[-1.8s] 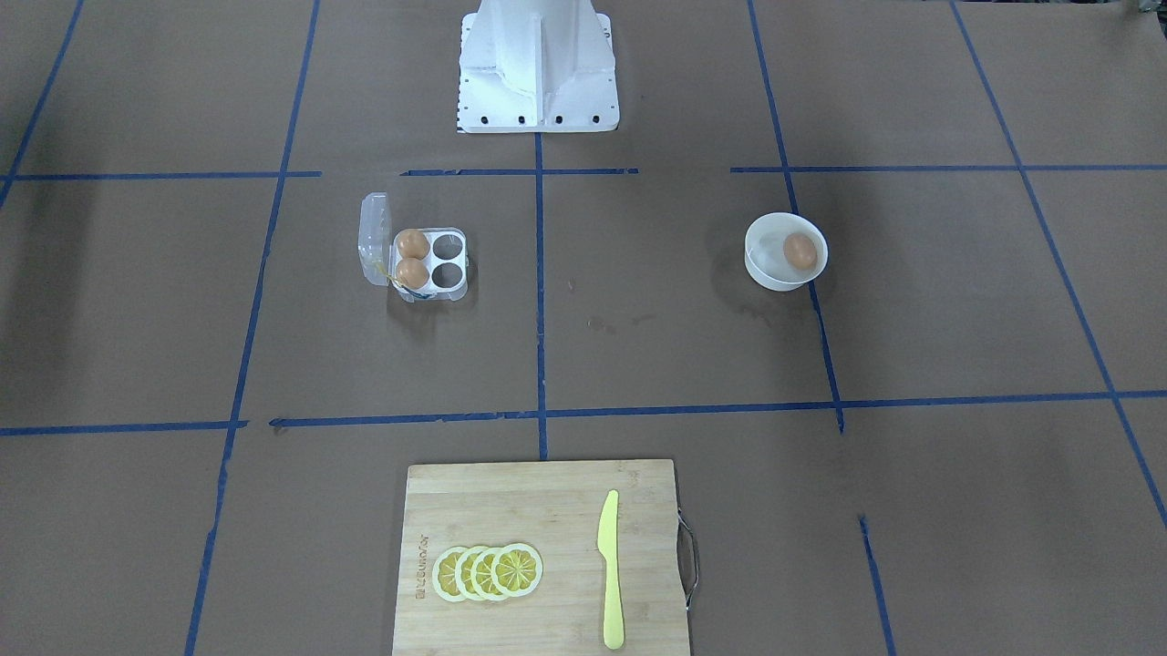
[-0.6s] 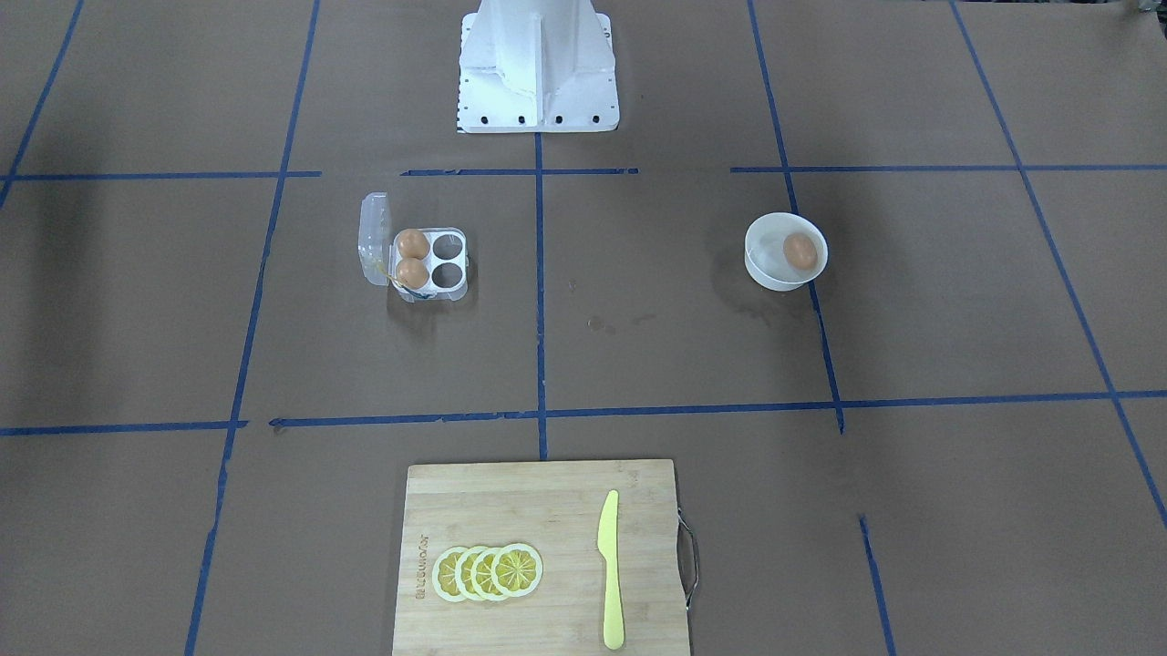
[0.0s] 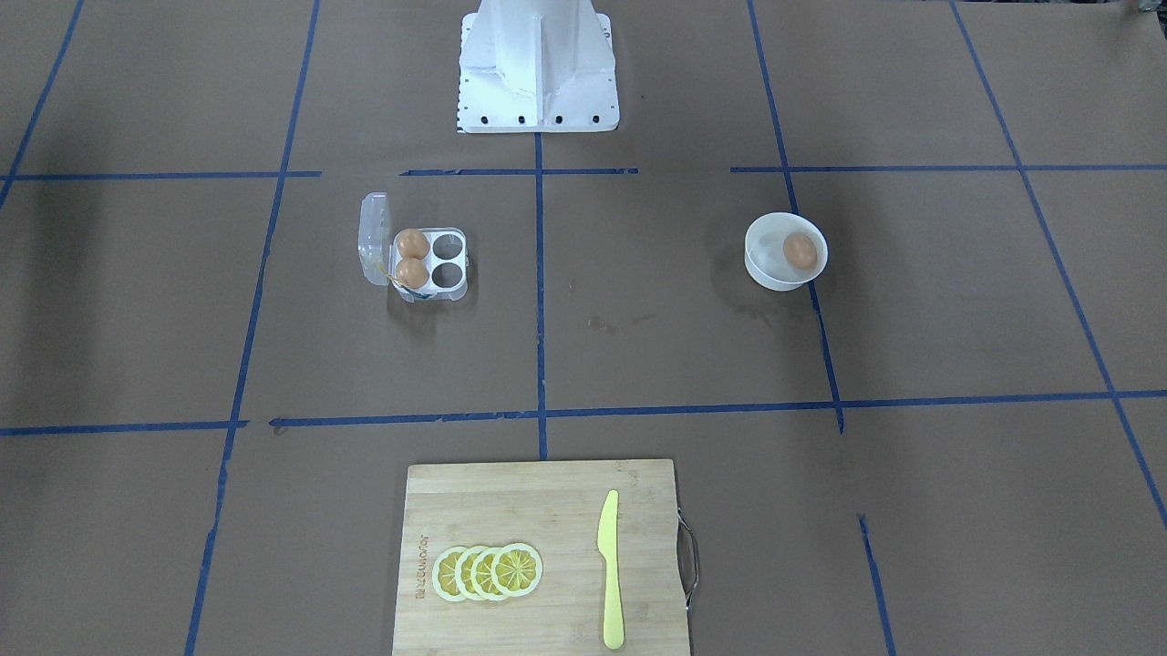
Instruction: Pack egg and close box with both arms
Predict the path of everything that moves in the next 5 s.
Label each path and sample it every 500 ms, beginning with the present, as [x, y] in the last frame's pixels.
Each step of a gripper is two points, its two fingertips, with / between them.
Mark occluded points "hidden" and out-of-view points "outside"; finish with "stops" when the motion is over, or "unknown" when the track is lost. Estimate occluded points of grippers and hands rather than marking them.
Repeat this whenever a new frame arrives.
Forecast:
robot's left gripper: outside outside/[1125, 264] [1061, 267]/[991, 241] [889, 248]/[835, 231] [842, 260]/[793, 254] [822, 266]/[778, 262] [809, 259]/[767, 253] stops

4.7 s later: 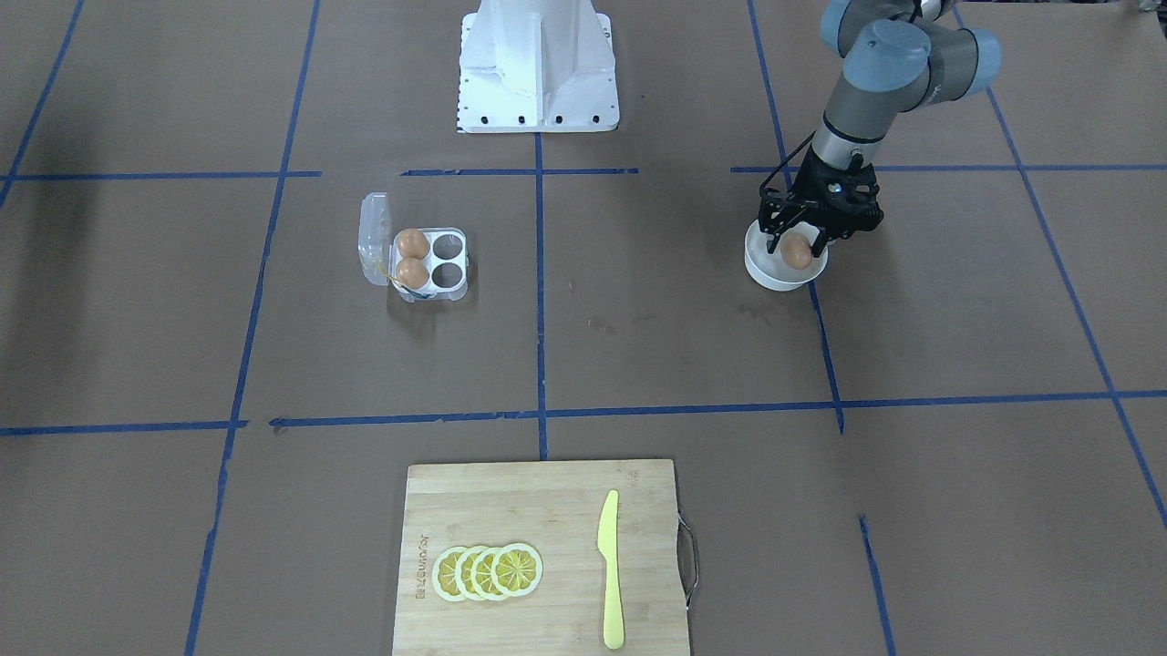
brown egg: [795, 250] [793, 250] [790, 251] [788, 251] [788, 251] [783, 255] [777, 259] [713, 253] [629, 243] [545, 233] [496, 233]
robot's left gripper: [812, 256]/[769, 252] [808, 255]/[768, 251] [800, 256]/[772, 253] [800, 256]/[771, 253] [800, 256]/[771, 253] [803, 256]/[774, 253] [798, 263]/[768, 258] [726, 274]/[695, 267] [618, 251]/[587, 243] [543, 234]/[512, 224] [512, 239]/[480, 224]

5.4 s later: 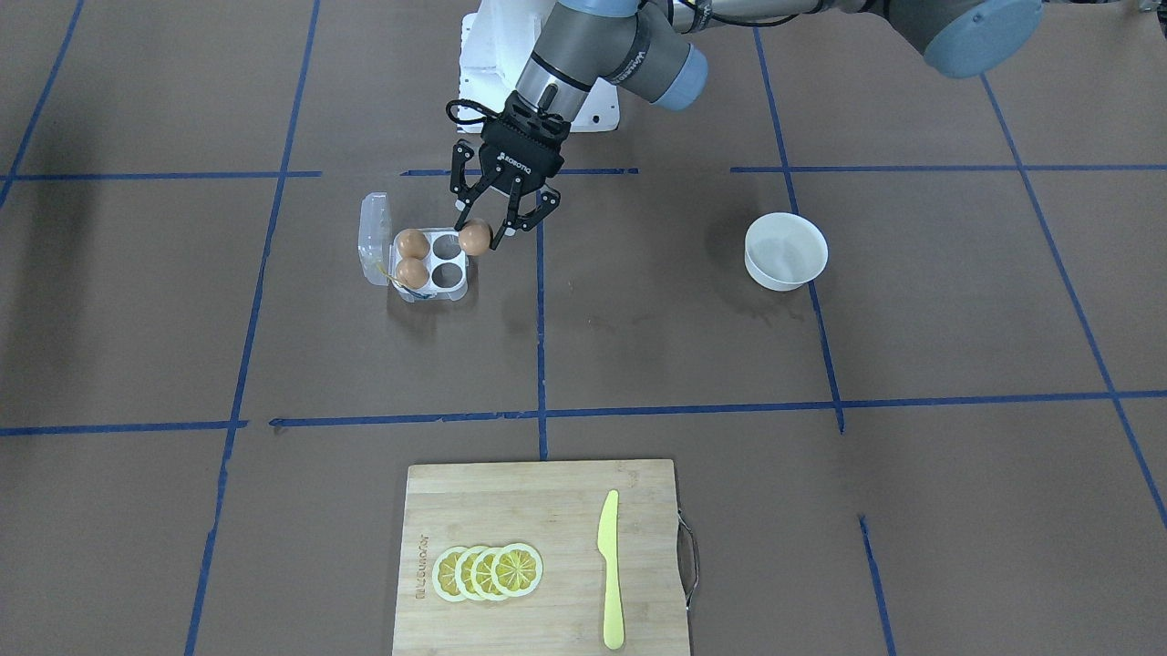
brown egg: [474, 237] [459, 236] [449, 241] stops
robot's left gripper: [488, 246]/[458, 230] [466, 246]/[436, 229] [460, 251]/[430, 235] [459, 249]/[431, 233] [453, 250]/[425, 235] [453, 249]/[425, 234] [460, 250]/[420, 229] [466, 241]/[409, 209] [494, 242]/[435, 208] [610, 267]/[544, 240] [834, 334]/[760, 304]

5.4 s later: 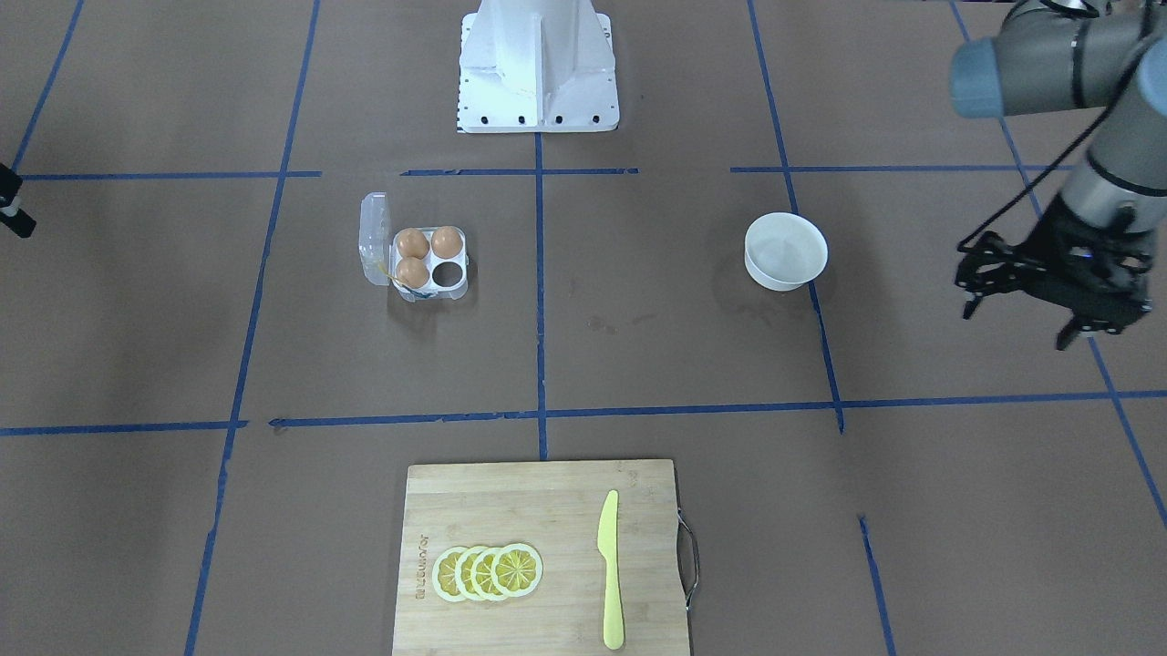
robot's left gripper: [1058, 343]/[972, 314] outside outside outside outside outside outside stops
robot's right gripper: [30, 232]/outside [201, 227]/[126, 231] [304, 218]/[238, 222] [315, 223]/[291, 224] [316, 217]/[316, 217] [321, 215]/[321, 215] [349, 223]/[349, 223] [371, 231]/[371, 231] [400, 237]/[400, 237] [406, 237]/[406, 237] [379, 230]/[378, 230]

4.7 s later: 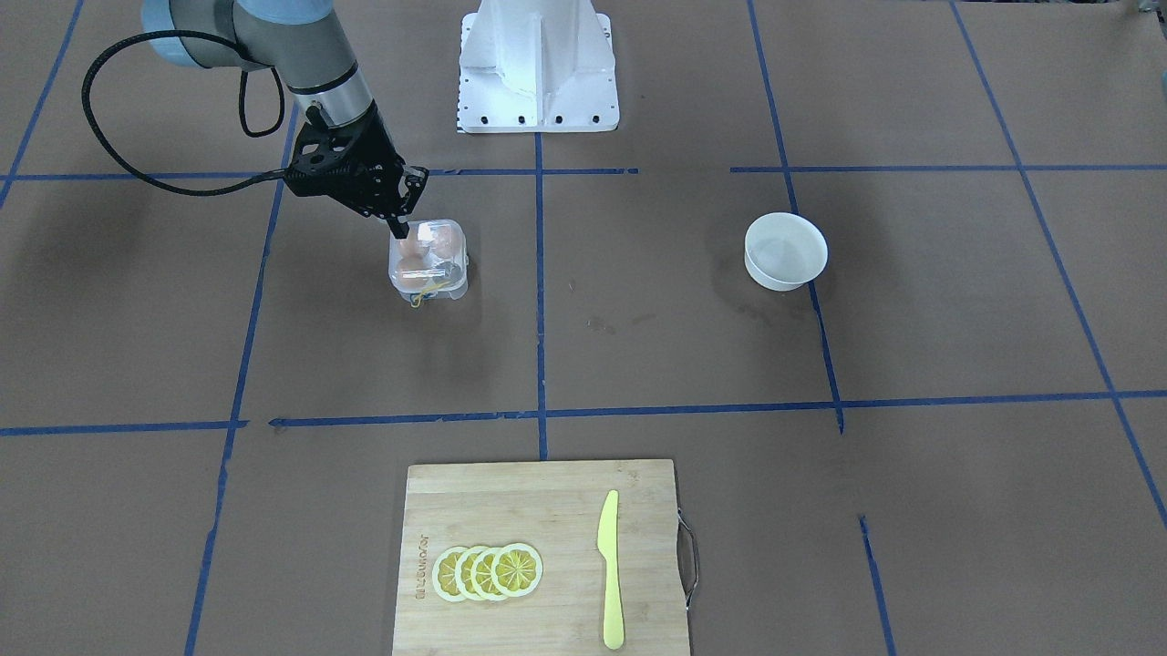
robot's right gripper: [401, 235]/[401, 235] [360, 234]/[349, 234] [234, 249]/[193, 254] [54, 260]/outside outside outside stops

